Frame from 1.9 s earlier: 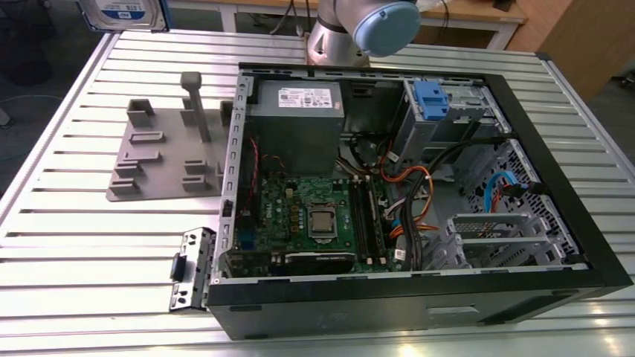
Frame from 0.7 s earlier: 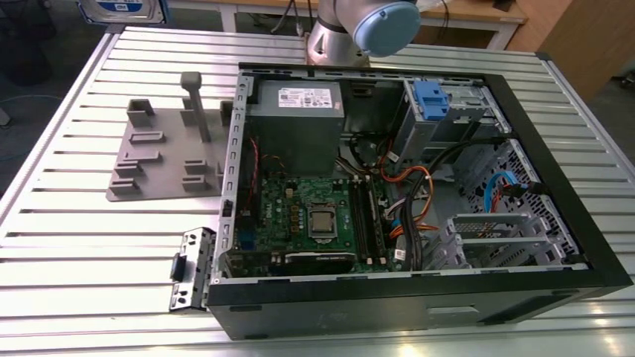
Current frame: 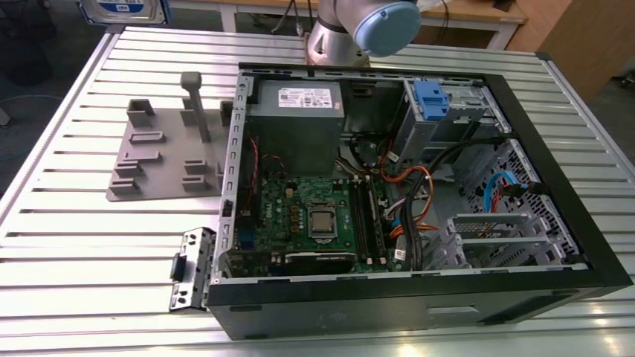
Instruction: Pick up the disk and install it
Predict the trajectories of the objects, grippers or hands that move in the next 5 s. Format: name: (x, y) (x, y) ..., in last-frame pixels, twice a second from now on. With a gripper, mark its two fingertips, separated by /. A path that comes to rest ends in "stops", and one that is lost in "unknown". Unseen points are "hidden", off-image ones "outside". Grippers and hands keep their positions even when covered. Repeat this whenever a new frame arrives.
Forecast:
hard disk in blue caddy: (121, 2) (123, 2) (126, 2) (128, 2) (131, 3) (133, 3) (136, 3) (138, 3) (141, 3) (145, 4) (148, 4)

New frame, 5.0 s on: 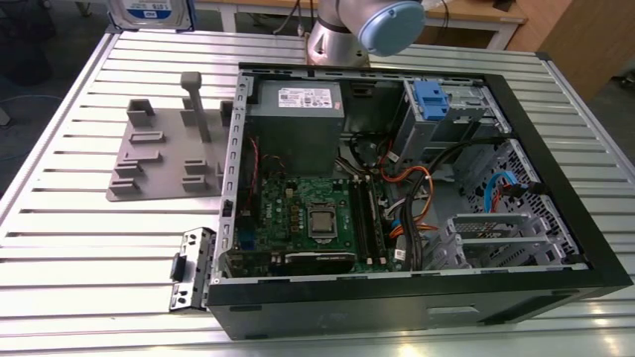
hard disk in blue caddy: (148, 4) (151, 4) (155, 4) (158, 5) (161, 5) (165, 5) (169, 5) (173, 6) (178, 6) (181, 6) (185, 6)

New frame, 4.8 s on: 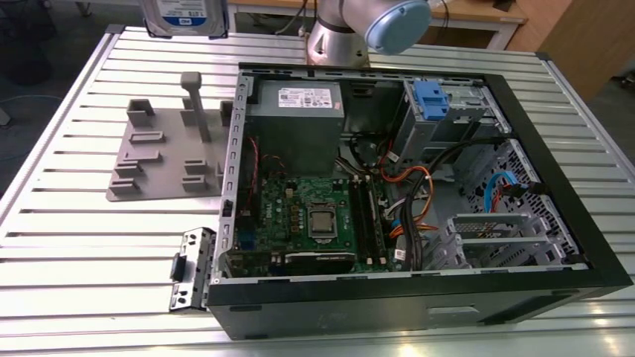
hard disk in blue caddy: (184, 6) (186, 7) (189, 7) (192, 7) (194, 8) (197, 8) (199, 8) (201, 9) (204, 9) (207, 9) (209, 10)

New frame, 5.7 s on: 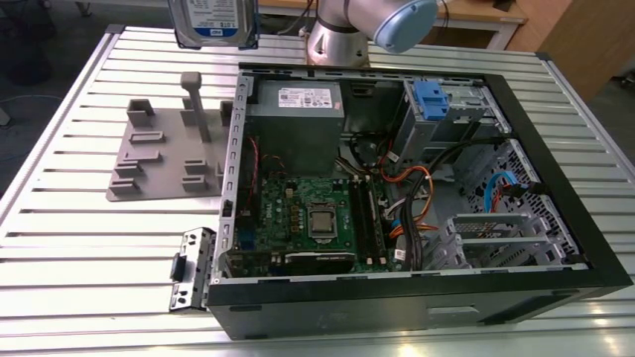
hard disk in blue caddy: (213, 10) (216, 10) (219, 11) (222, 11) (225, 12) (228, 12) (232, 13) (235, 14) (238, 15) (242, 15) (246, 16)

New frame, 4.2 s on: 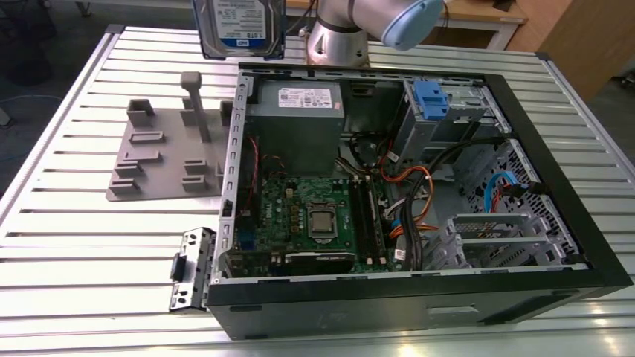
hard disk in blue caddy: (239, 15) (243, 15) (249, 16) (256, 17) (263, 18) (270, 19) (279, 21) (287, 22) (293, 23) (300, 25) (305, 27)
gripper: outside outside outside outside outside outside outside outside outside outside outside/(293, 4)

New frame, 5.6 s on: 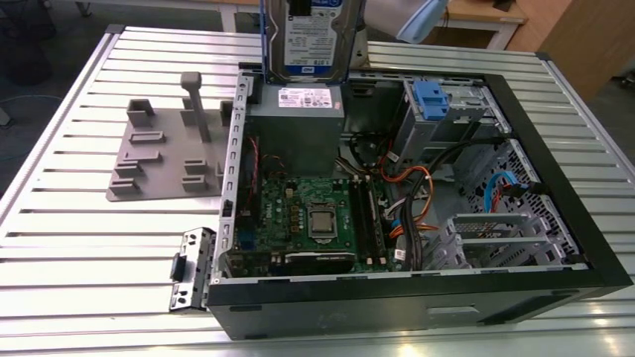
hard disk in blue caddy: (312, 30) (317, 33) (322, 36) (327, 40) (332, 44) (335, 47) (338, 51) (340, 55) (342, 59) (343, 63) (344, 68)
gripper: outside/(300, 9) (304, 1)/(306, 13) (309, 4)/(311, 18) (314, 8)/(317, 22) (319, 12)/(322, 26) (323, 17)/(326, 31) (325, 20)/(328, 35) (325, 25)/(329, 41) (326, 30)/(329, 45) (326, 34)/(330, 50) (327, 38)/(331, 54)

